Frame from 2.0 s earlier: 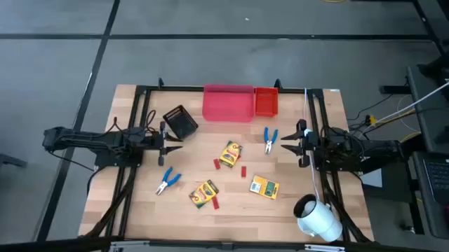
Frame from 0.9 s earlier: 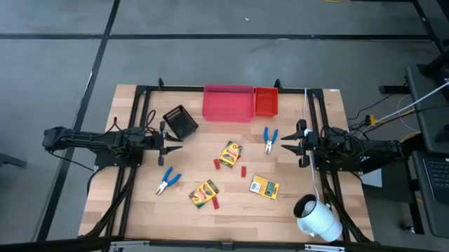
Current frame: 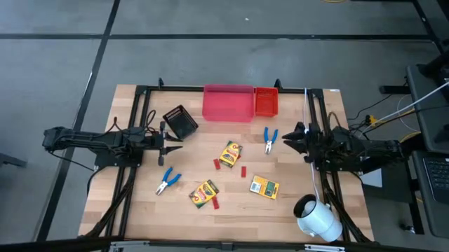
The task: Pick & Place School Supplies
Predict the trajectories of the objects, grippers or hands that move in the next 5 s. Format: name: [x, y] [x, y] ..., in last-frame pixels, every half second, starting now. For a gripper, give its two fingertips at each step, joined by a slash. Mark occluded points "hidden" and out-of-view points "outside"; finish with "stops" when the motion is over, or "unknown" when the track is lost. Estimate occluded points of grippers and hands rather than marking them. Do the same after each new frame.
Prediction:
robot's left gripper: [183, 142]/[183, 147] [183, 142]/[183, 147] [180, 128]/[178, 129] [178, 131]/[176, 132] [194, 136]/[196, 141] [208, 163]/[211, 167] [215, 148]/[219, 149] [216, 157]/[218, 160] [211, 157]/[212, 160] [211, 154]/[212, 157] [212, 154]/[212, 157]
robot's right gripper: [284, 140]/[283, 136] [289, 130]/[287, 129] [300, 124]/[296, 123] [296, 124]/[292, 123] [301, 126]/[297, 124] [282, 145]/[282, 143] [271, 153]/[274, 153] [246, 158]/[251, 158] [241, 150]/[246, 151] [242, 145]/[247, 146] [237, 148]/[242, 149]

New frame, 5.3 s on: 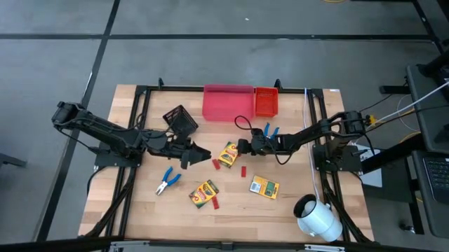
yellow crayon box: [229, 155] [225, 152] [222, 148] [254, 121] [270, 110] [272, 104] [270, 102] [268, 103] stops
robot's left gripper: [211, 153]/[211, 156] [210, 152]/[210, 155] [210, 152]/[210, 155] [210, 148]/[211, 152] [210, 144]/[211, 148] [210, 141]/[211, 145] [210, 140]/[211, 144] [210, 140]/[211, 144] [210, 139]/[212, 143] [201, 149]/[202, 154] [195, 152]/[193, 157]
robot's right gripper: [237, 149]/[241, 149] [237, 151]/[238, 151] [232, 148]/[232, 148] [271, 116]/[271, 116] [283, 106]/[283, 106] [284, 93]/[284, 93] [278, 92]/[278, 92] [272, 93]/[273, 93] [272, 92]/[279, 90] [278, 154]/[281, 150] [276, 179]/[281, 177]

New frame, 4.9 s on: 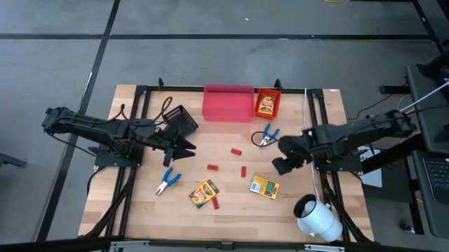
yellow crayon box with barcode: [265, 187] [265, 187] [264, 187] [263, 187] [259, 185] [244, 175] [246, 114] [271, 99] [269, 101] stops
robot's left gripper: [196, 149]/[195, 155] [193, 154]/[192, 160] [195, 150]/[193, 156] [195, 149]/[194, 155] [195, 149]/[194, 155] [195, 148]/[194, 154] [196, 144]/[195, 149] stops
robot's right gripper: [278, 175]/[284, 173] [280, 186]/[285, 184] [280, 187]/[285, 186] [273, 190]/[278, 189] [271, 185]/[271, 185] [250, 170]/[250, 170] [255, 116]/[255, 116] [281, 103]/[281, 103] [283, 101]/[283, 101] [281, 98]/[281, 98] [275, 97]/[278, 95]

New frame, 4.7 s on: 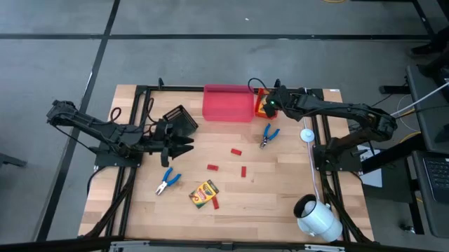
robot's left gripper: [194, 141]/[194, 147] [194, 141]/[194, 146] [194, 141]/[194, 147] [193, 141]/[193, 148] [191, 146]/[191, 152] [191, 147]/[190, 154] [191, 148]/[190, 155] [190, 144]/[189, 151] [190, 144]/[189, 152] [190, 150]/[187, 158] [188, 152]/[186, 160]
robot's right gripper: [281, 98]/[281, 98] [271, 99]/[276, 96] [264, 103]/[271, 100] [277, 91]/[281, 89] [261, 111]/[264, 110] [267, 98]/[271, 95] [267, 109]/[274, 101] [272, 104]/[274, 101] [275, 97]/[275, 97] [276, 98]/[276, 97] [274, 96]/[280, 90]

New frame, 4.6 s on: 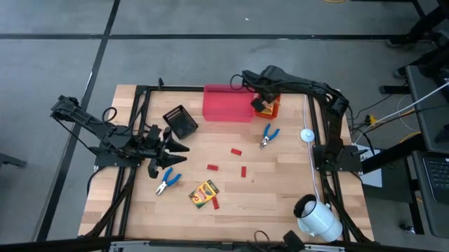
robot's left gripper: [189, 151]/[187, 159] [188, 152]/[186, 160] [187, 151]/[185, 159] [184, 151]/[182, 159] [184, 150]/[183, 158] [185, 146]/[184, 153] [185, 143]/[184, 151] [185, 144]/[185, 151] [173, 178]/[175, 184] [186, 162]/[186, 168] [179, 169]/[178, 175]
robot's right gripper: [272, 98]/[272, 97] [272, 95]/[279, 89] [271, 100]/[277, 96] [275, 112]/[280, 109] [277, 110]/[279, 105] [281, 115]/[281, 110] [279, 117]/[279, 112] [260, 126]/[261, 121] [248, 151]/[248, 148] [225, 177]/[227, 175] [222, 186]/[225, 185]

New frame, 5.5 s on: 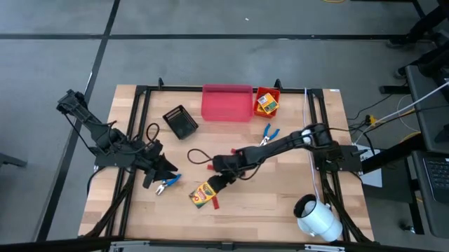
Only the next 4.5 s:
yellow crayon box: [203, 194] [203, 194] [203, 193] [201, 192] [199, 191] hidden [230, 119] [258, 93] [265, 99] [267, 102]
robot's left gripper: [178, 171]/[177, 177] [176, 174]/[174, 181] [175, 175]/[173, 182] [175, 176]/[173, 182] [175, 176]/[173, 182] [176, 174]/[174, 181] [179, 167]/[177, 174] [180, 160]/[179, 167] stops
robot's right gripper: [216, 188]/[220, 186] [213, 187]/[217, 185] [211, 186]/[215, 184] [211, 187]/[214, 185] [209, 186]/[210, 186] [209, 161]/[209, 161] [243, 110]/[243, 109] [268, 81]/[268, 81] [270, 96]/[270, 96] [271, 97]/[273, 96]

